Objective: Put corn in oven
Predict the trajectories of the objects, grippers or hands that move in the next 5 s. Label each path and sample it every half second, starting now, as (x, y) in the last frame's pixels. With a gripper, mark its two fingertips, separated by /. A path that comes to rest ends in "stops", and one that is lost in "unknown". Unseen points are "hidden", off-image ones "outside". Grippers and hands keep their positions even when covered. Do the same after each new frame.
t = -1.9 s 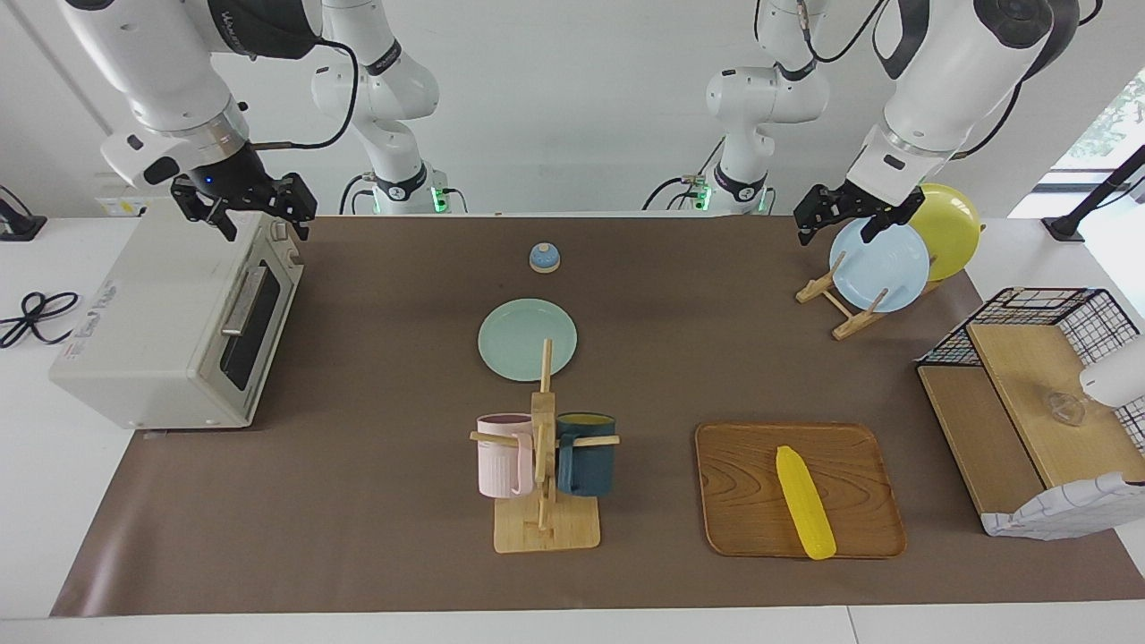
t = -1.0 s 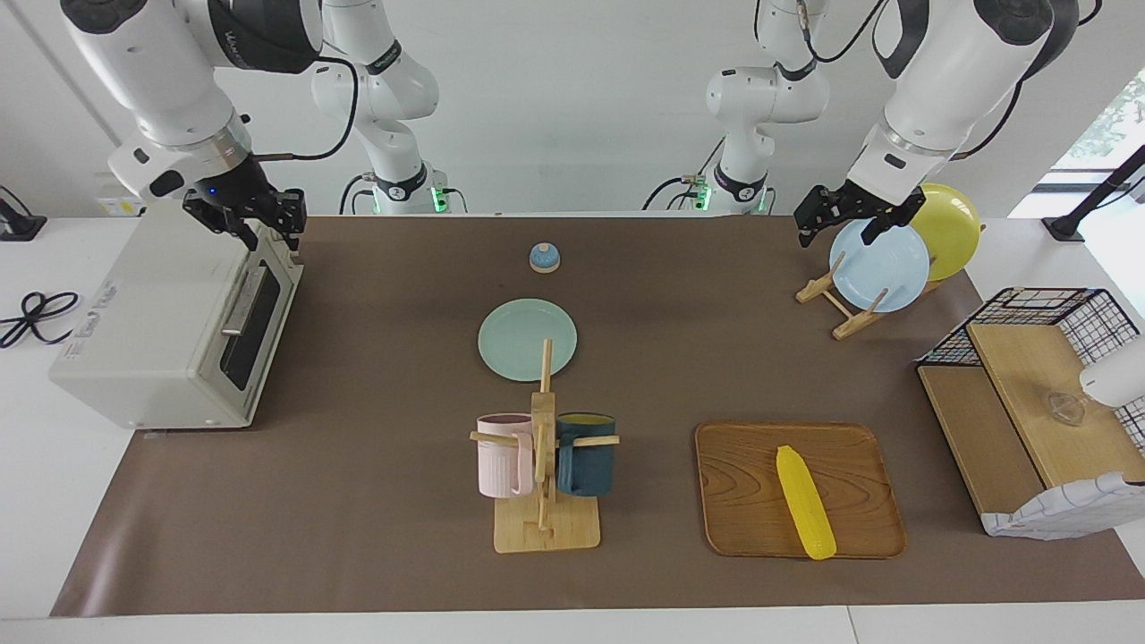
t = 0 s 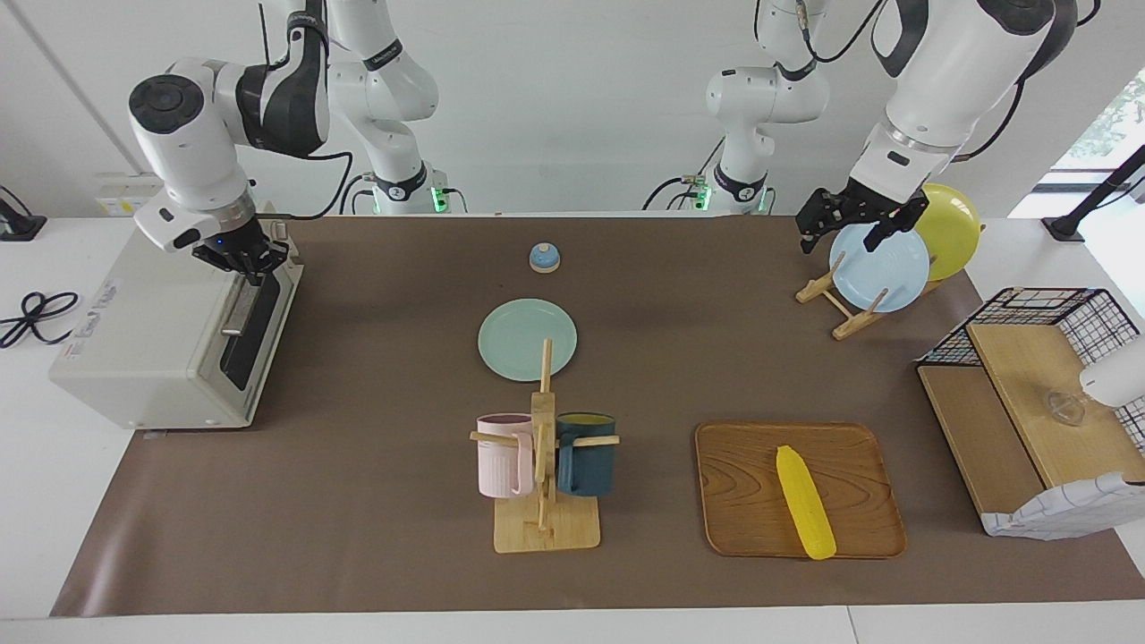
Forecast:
yellow corn cob: (805, 503) (805, 503) (805, 503) (805, 503) (805, 503) (805, 503) (806, 492) (787, 423) (701, 352) (604, 332) (545, 324)
oven door with glass window: (252, 329) (252, 329) (252, 329) (262, 331) (288, 341) (304, 349) stops
robot's left gripper: (812, 246)/(870, 243) (800, 318)/(856, 314) (786, 420)/(839, 415) (791, 489)/(843, 483) (787, 509)/(839, 504) (788, 514)/(836, 510) (795, 513)/(824, 511) (798, 444)/(829, 442) (669, 344)/(698, 340) (567, 321)/(594, 321) (523, 331)/(549, 331)
robot's right gripper: (254, 281)/(255, 281) (245, 279)/(246, 279) (247, 280)/(247, 280) (268, 285)/(269, 285) (338, 321)/(339, 321) (364, 350)/(365, 350) (380, 353)/(380, 353) (347, 314)/(368, 315) (304, 310)/(360, 312) stops

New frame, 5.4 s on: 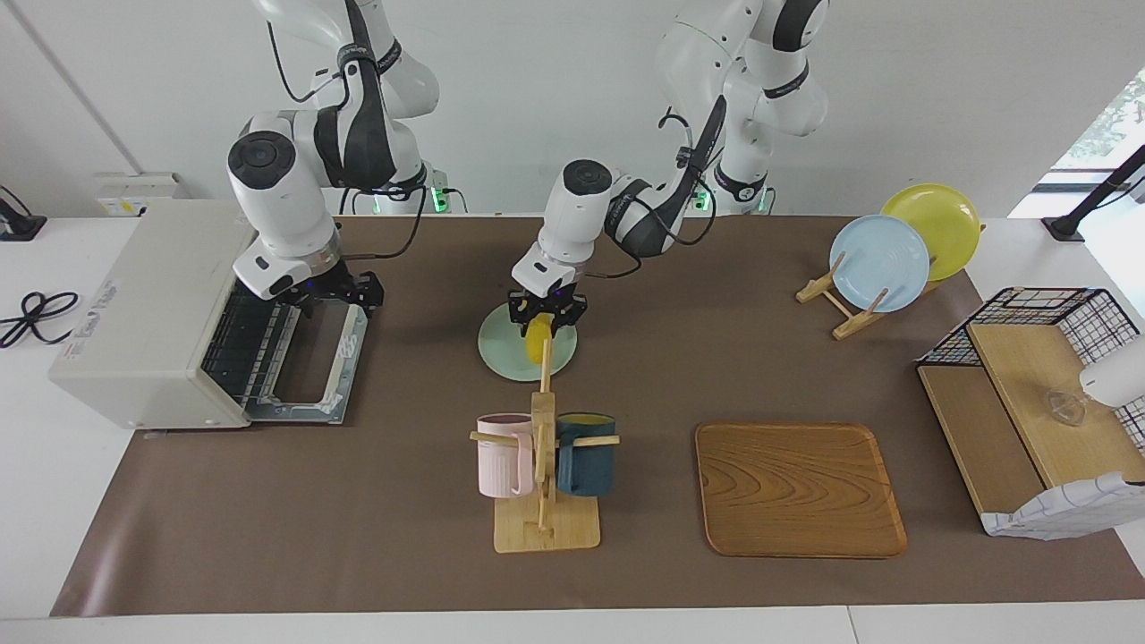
yellow corn cob: (540, 331) (536, 335) (534, 338) (535, 338) (535, 338) (535, 338) (535, 338) (516, 335) (419, 332) (318, 325) (257, 326)
light green plate: (528, 338) (528, 338) (528, 338) (528, 338) (528, 338) (528, 338) (528, 338) (510, 337) (421, 334) (324, 328) (267, 329)
robot's left gripper: (522, 336)/(548, 337) (520, 337)/(553, 338) (537, 335)/(584, 333) (644, 344)/(692, 335) (746, 338)/(797, 330) (788, 277)/(841, 271) (792, 241)/(847, 236) (802, 247)/(859, 242) stops
robot's right gripper: (311, 314)/(366, 315) (311, 314)/(366, 315) (315, 316)/(370, 316) (392, 318)/(445, 317) (535, 328)/(585, 329) (564, 346)/(592, 346) (560, 346)/(583, 346) (561, 337)/(562, 337) (477, 334)/(478, 334) (380, 318)/(381, 318) (304, 321)/(306, 321)

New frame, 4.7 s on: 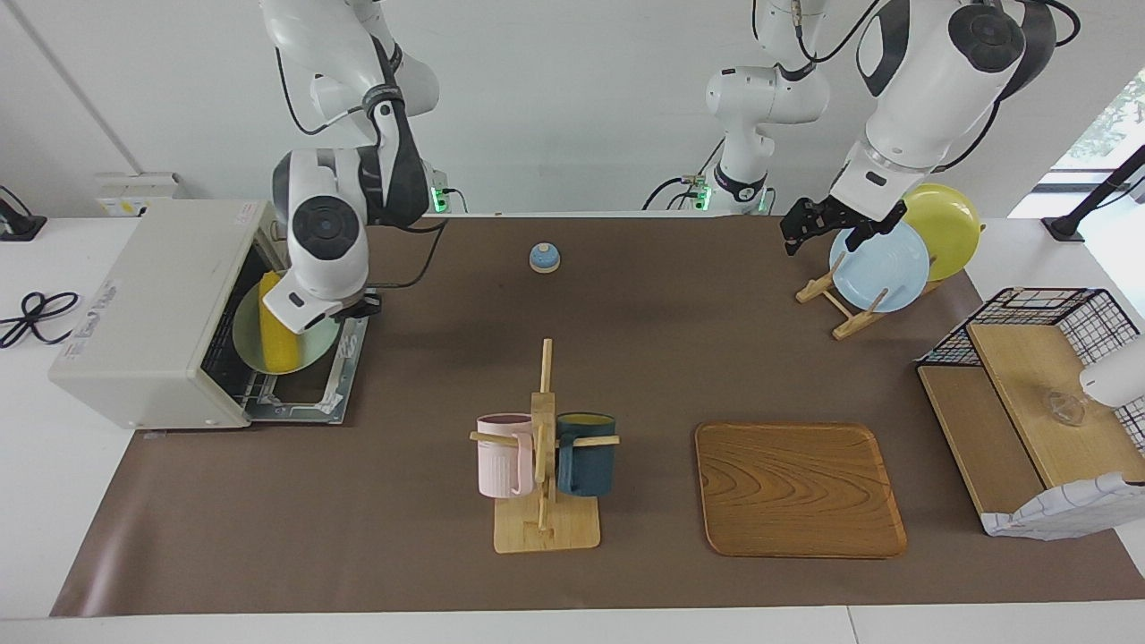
yellow corn cob: (277, 322) (242, 329) (238, 327) (265, 322) (265, 322) (265, 322) (265, 322) (248, 319) hidden hidden hidden
light green plate: (284, 326) (254, 331) (251, 329) (256, 329) (256, 329) (256, 329) (256, 329) (242, 326) hidden hidden hidden
oven door with glass window: (311, 352) (311, 352) (311, 352) (311, 352) (311, 352) (311, 352) (310, 351) (293, 342) (267, 332) (254, 329) (252, 329)
robot's right gripper: (339, 318)/(341, 318) (302, 324)/(303, 324) (299, 325)/(301, 325) (288, 327)/(310, 327) (337, 336)/(337, 336) (375, 359)/(376, 359) (364, 358)/(365, 358) (349, 341)/(349, 341) (268, 302)/(269, 302) (249, 284)/(250, 284) (235, 223)/(243, 223)

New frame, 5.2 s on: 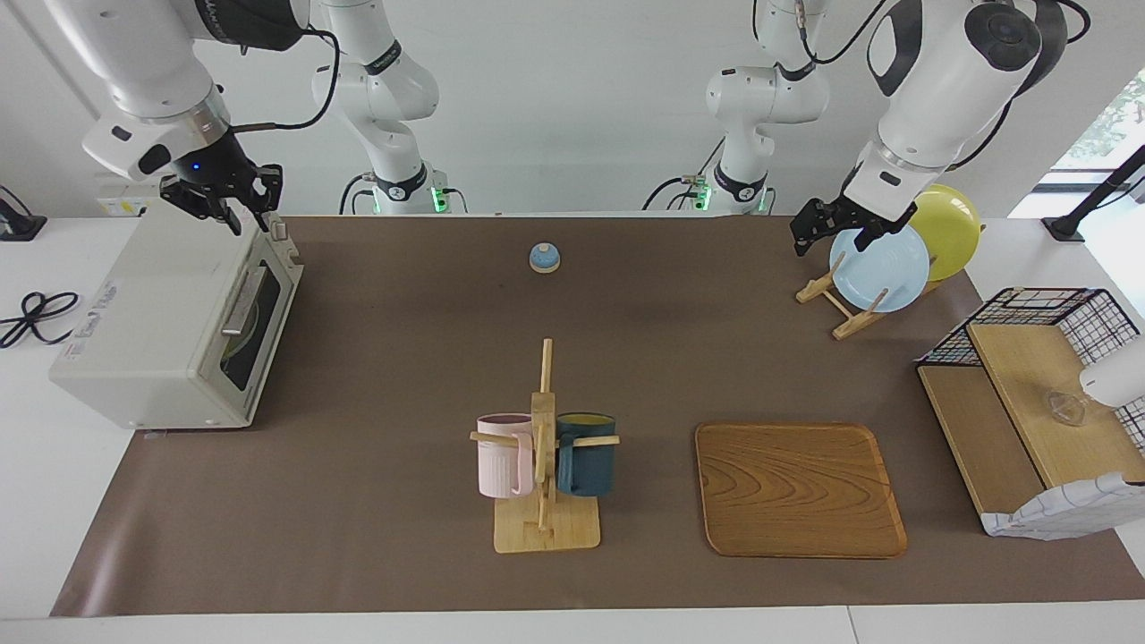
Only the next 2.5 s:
robot's right gripper: (237, 228)/(262, 225) (228, 234)/(283, 227) (228, 227)/(297, 222) (232, 223)/(299, 218) (228, 226)/(297, 222) (223, 228)/(291, 225)

